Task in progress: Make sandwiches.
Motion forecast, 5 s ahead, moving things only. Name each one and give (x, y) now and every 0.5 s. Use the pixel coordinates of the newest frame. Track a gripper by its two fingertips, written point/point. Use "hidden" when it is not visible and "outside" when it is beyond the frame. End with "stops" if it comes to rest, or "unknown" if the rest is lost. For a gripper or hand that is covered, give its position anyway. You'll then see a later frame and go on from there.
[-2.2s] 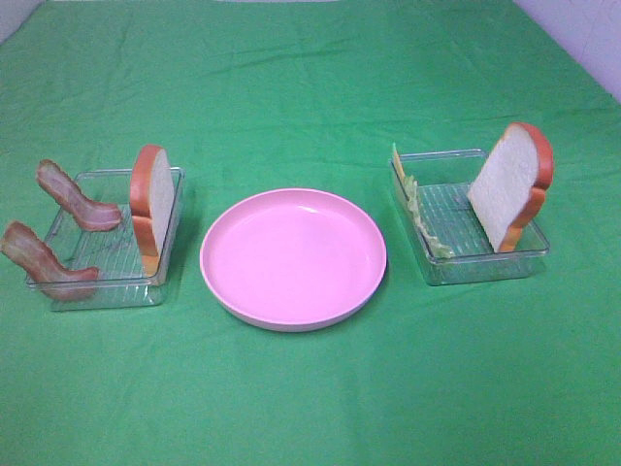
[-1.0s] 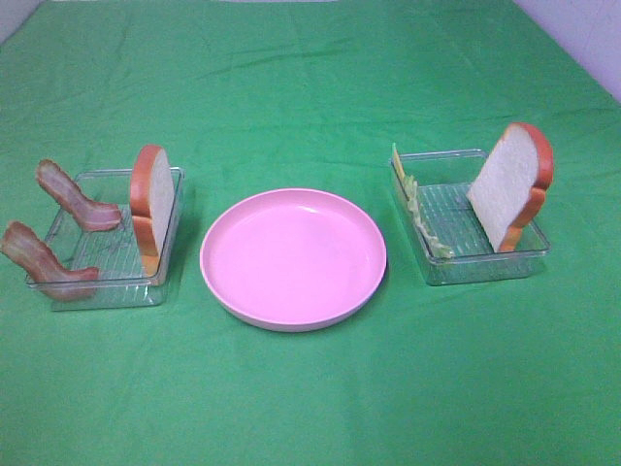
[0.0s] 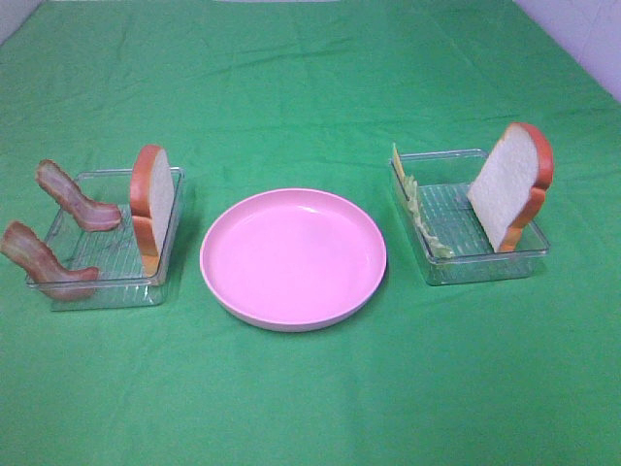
white bread slice: (151, 209) (151, 209) (151, 209) (151, 209) (151, 205) (144, 181) (138, 156) (168, 147) (240, 165) (292, 215) (309, 233)
left gripper: outside outside outside (21, 158)/(114, 156) (76, 178)/(168, 179) (85, 157)/(151, 160) (95, 136)/(135, 140) (127, 134)/(152, 134) (189, 161)/(213, 151) (248, 210)/(270, 202) (268, 230)/(290, 223)

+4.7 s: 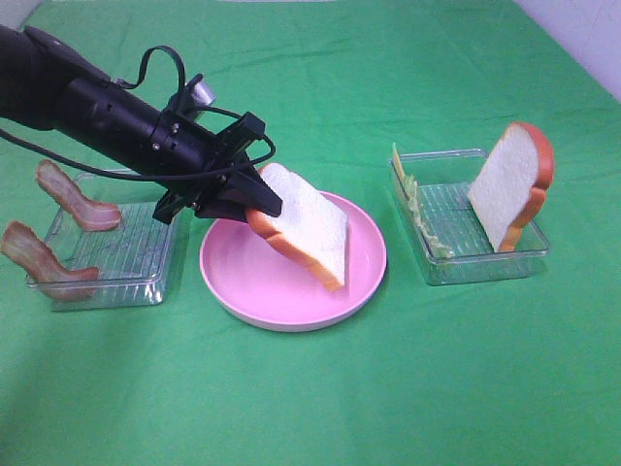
white bread slice: (300, 225) (317, 241) (307, 252) (294, 263) stops
left gripper: (258, 221)/(279, 214) (277, 238)/(299, 231) (262, 253)/(310, 231) (213, 224)/(274, 220) (98, 125)/(179, 128) outside outside outside outside outside outside

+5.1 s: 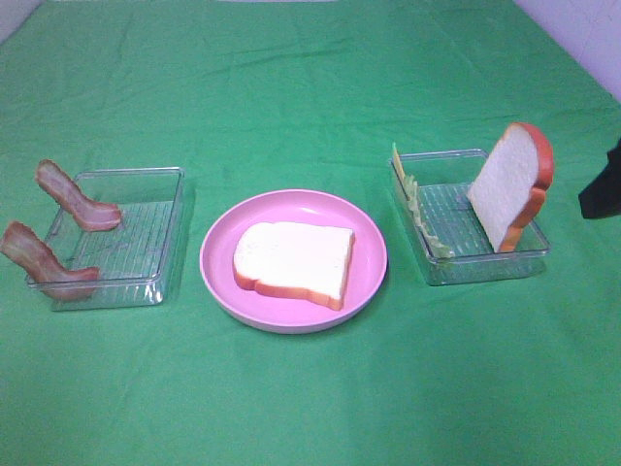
green lettuce leaf: (423, 221) (423, 221) (423, 221) (423, 221) (427, 221) (436, 214) (456, 154) (383, 107) (221, 183) (230, 240) (261, 250)
right gripper: (583, 216)/(619, 219) (484, 157)/(545, 157) (384, 156)/(445, 160) (387, 215)/(440, 212) (408, 219)/(435, 217) (427, 214)/(432, 213) (453, 144)/(459, 145) (387, 96)/(393, 98) (227, 170)/(233, 175) (229, 228)/(234, 233) (267, 233)/(275, 236)

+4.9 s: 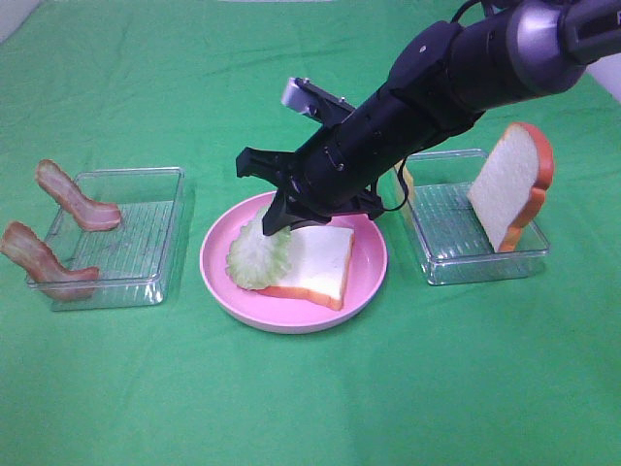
green lettuce leaf: (260, 249) (268, 257) stops
right gripper: (265, 232)/(270, 235) (280, 240)/(311, 241) (294, 226)/(346, 225) (322, 202)/(379, 195) outside outside outside outside outside outside outside

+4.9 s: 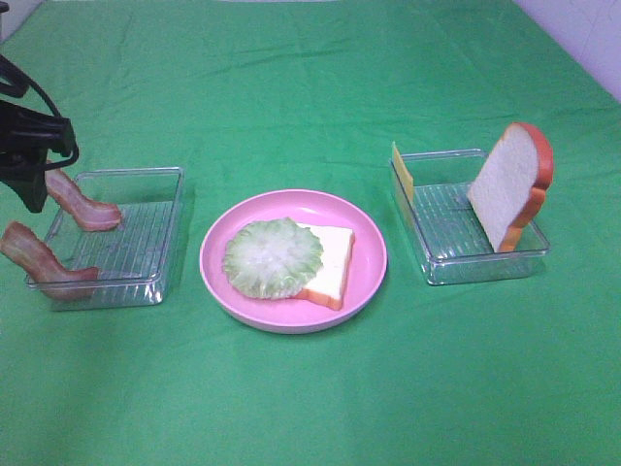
bacon strip: (46, 265) (46, 265) (46, 265) (46, 265) (49, 264) (43, 216) (129, 153) (194, 184) (259, 214) (308, 239) (299, 252)
left gripper: (0, 216)/(37, 213) (0, 226)/(15, 224) (0, 240)/(27, 238) (0, 254)/(42, 253) (25, 252)/(33, 253) (29, 206)/(37, 207) (114, 142)/(122, 138) (180, 174)/(189, 170) (247, 206)/(255, 202) (293, 233)/(301, 229) (264, 239)/(296, 232)

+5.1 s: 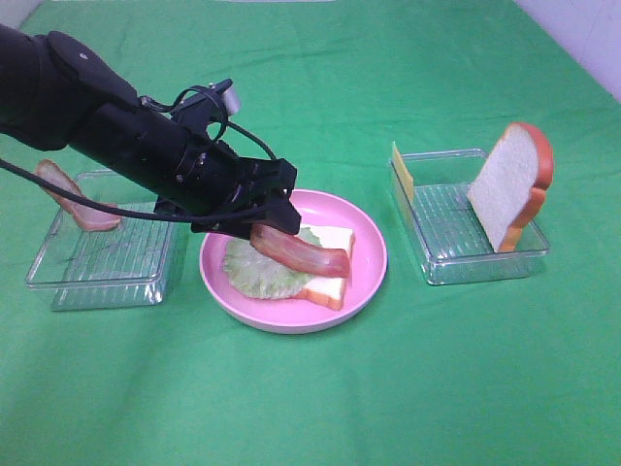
bacon strip: (76, 200) (76, 200) (76, 200) (76, 200) (76, 200) (76, 200) (76, 200) (118, 161) (175, 108) (288, 155) (326, 223)
left gripper: (261, 240)/(296, 232) (197, 185)/(260, 176) (33, 128)/(112, 121) (1, 153)/(60, 147) (6, 181)/(69, 175) (33, 181)/(59, 181) (44, 181)/(54, 183) (94, 139)/(102, 139) (160, 80)/(169, 79) (282, 127)/(290, 125) (311, 197)/(321, 195)

